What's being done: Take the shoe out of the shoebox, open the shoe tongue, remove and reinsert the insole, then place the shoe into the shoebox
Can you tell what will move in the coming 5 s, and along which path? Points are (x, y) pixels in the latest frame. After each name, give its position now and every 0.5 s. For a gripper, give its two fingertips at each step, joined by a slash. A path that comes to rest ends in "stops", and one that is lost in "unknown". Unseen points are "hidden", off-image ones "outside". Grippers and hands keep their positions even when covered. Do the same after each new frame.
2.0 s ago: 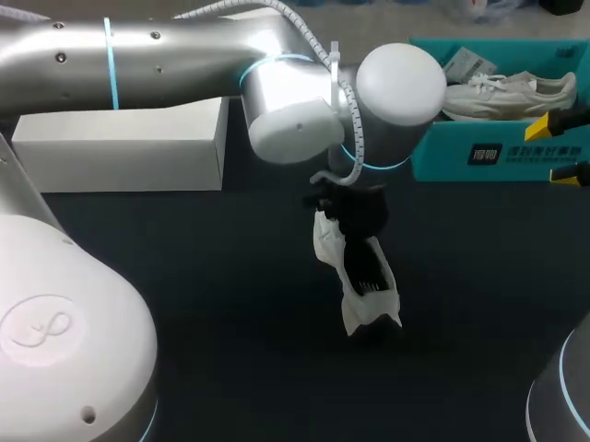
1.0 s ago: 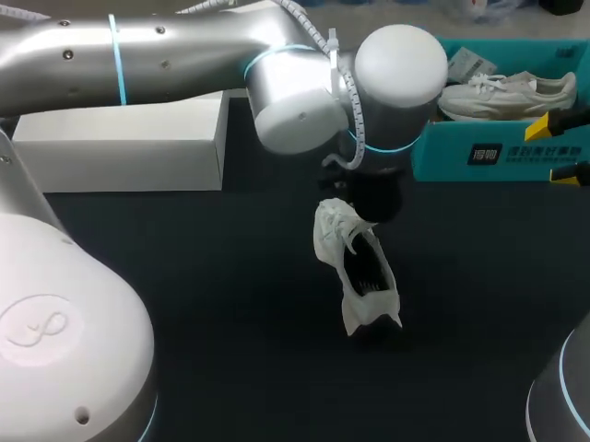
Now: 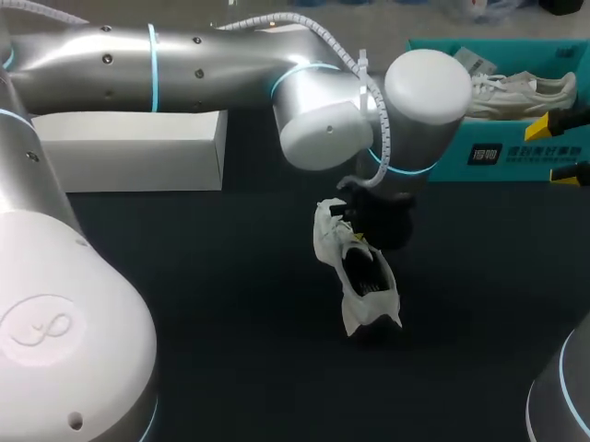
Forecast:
robot's left gripper: (361, 235)/(360, 235) (352, 234)/(351, 234) (359, 239)/(359, 239) (363, 251)/(362, 252) (373, 240)/(372, 241) (364, 243)/(364, 244) (364, 265)/(364, 266) (391, 285)/(394, 296) (382, 284)/(404, 327) (364, 289)/(378, 332) (374, 305)/(379, 338)

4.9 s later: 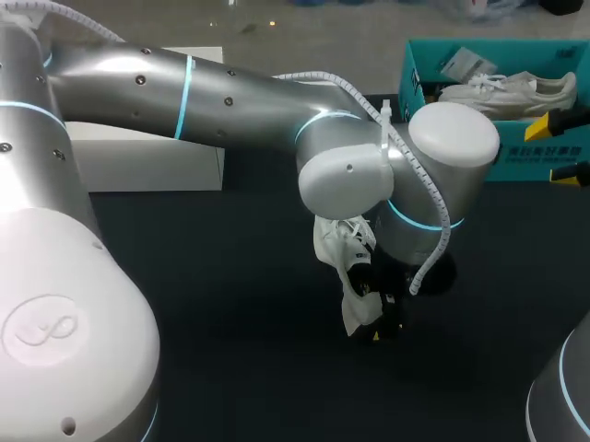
white sneaker with black N logo: (357, 269) (358, 233) (359, 197) (360, 164) (361, 143) (362, 121) (351, 102) (266, 96) (179, 91) (118, 82) (98, 75)
robot's left gripper: (372, 300)/(380, 338) (379, 324)/(381, 332) (382, 293)/(385, 301) (385, 225)/(388, 234) (401, 196)/(404, 205) (408, 194)/(411, 203) (373, 176)/(376, 184) (283, 159)/(285, 167) (193, 153)/(195, 161) (127, 130)/(128, 136) (104, 116)/(106, 121)

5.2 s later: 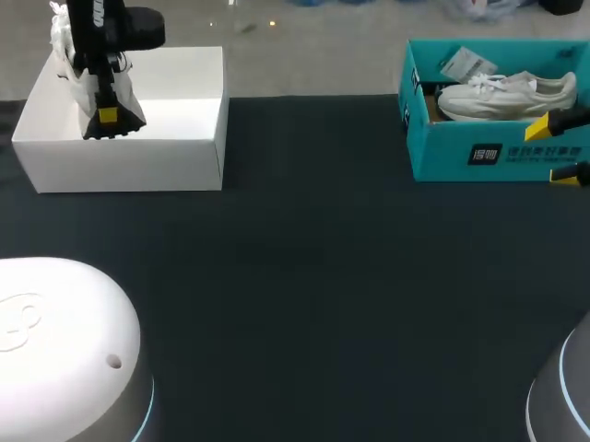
white sneaker with black N logo: (97, 74) (90, 69) (52, 48) (39, 43) (39, 41) (55, 46) (72, 51) (95, 62) (95, 57) (92, 54) (94, 75)
robot's left gripper: (107, 115)/(108, 121) (96, 113)/(97, 118) (47, 84)/(47, 90) (24, 75)/(23, 80) (30, 73)/(29, 77) (31, 75)/(31, 79) (43, 82)/(39, 86) (41, 87)/(33, 90) (25, 76)/(16, 78) (25, 72)/(16, 73) (21, 82)/(12, 82)

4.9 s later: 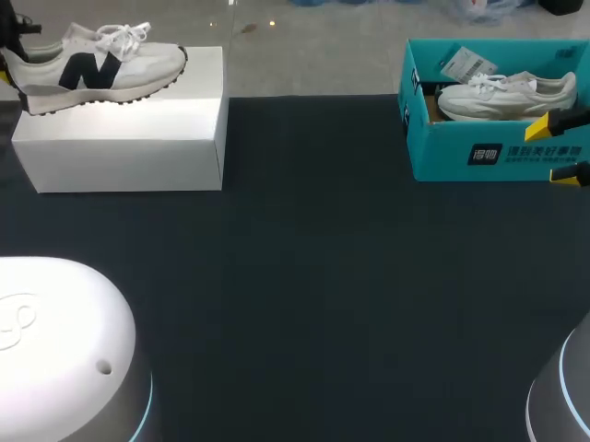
white sneaker with black N logo: (95, 73) (92, 82) (91, 78) (99, 86) (111, 106) (124, 124) (128, 141) stops
robot's left gripper: (21, 81)/(12, 82) (24, 85)/(16, 84) (21, 84)/(13, 84) (30, 82)/(23, 82) (44, 99)/(37, 99) (60, 127)/(53, 127) (65, 147)/(58, 146) (76, 145)/(50, 144) (82, 109)/(41, 108) (71, 78)/(25, 76) (61, 68)/(14, 65)
robot's right gripper: (526, 139)/(549, 174) (526, 139)/(548, 174) (526, 139)/(549, 174) (526, 139)/(549, 174) (526, 139)/(549, 174) (526, 139)/(549, 174) (526, 139)/(549, 174) (526, 139)/(549, 174) (526, 139)/(549, 174) (523, 136)/(550, 168) (513, 106)/(556, 124)

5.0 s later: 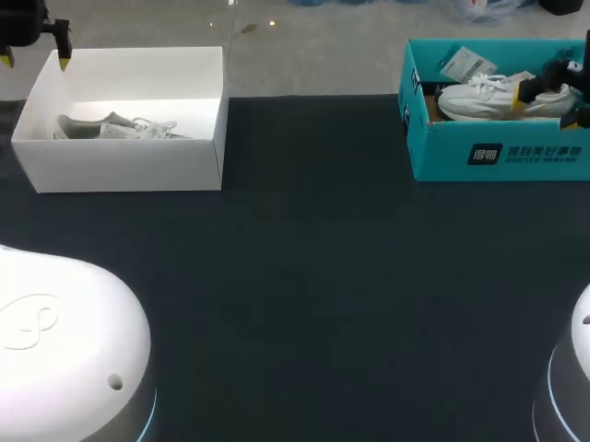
robot's right gripper: (513, 106)/(556, 124) (508, 105)/(558, 119) (512, 77)/(559, 91) (513, 62)/(558, 73) (526, 58)/(572, 67) (546, 65)/outside (548, 65)/outside (550, 66)/outside (553, 74)/outside (550, 88)/(587, 90) (555, 92)/(583, 93)

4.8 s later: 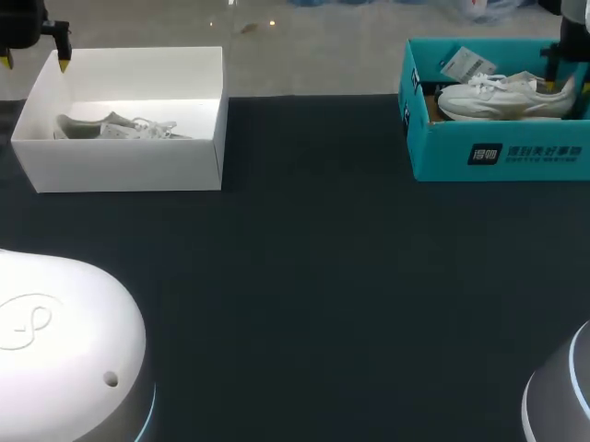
white sneaker: (507, 99) (507, 99) (506, 99) (506, 97) (517, 68) (529, 35) (539, 7) (545, 2) (545, 2) (543, 5) (524, 20)
robot's right gripper: (553, 90)/(581, 91) (555, 95)/(585, 97) (558, 110)/(577, 111) (567, 103)/(575, 104) (581, 78)/(588, 78) outside outside outside outside outside outside

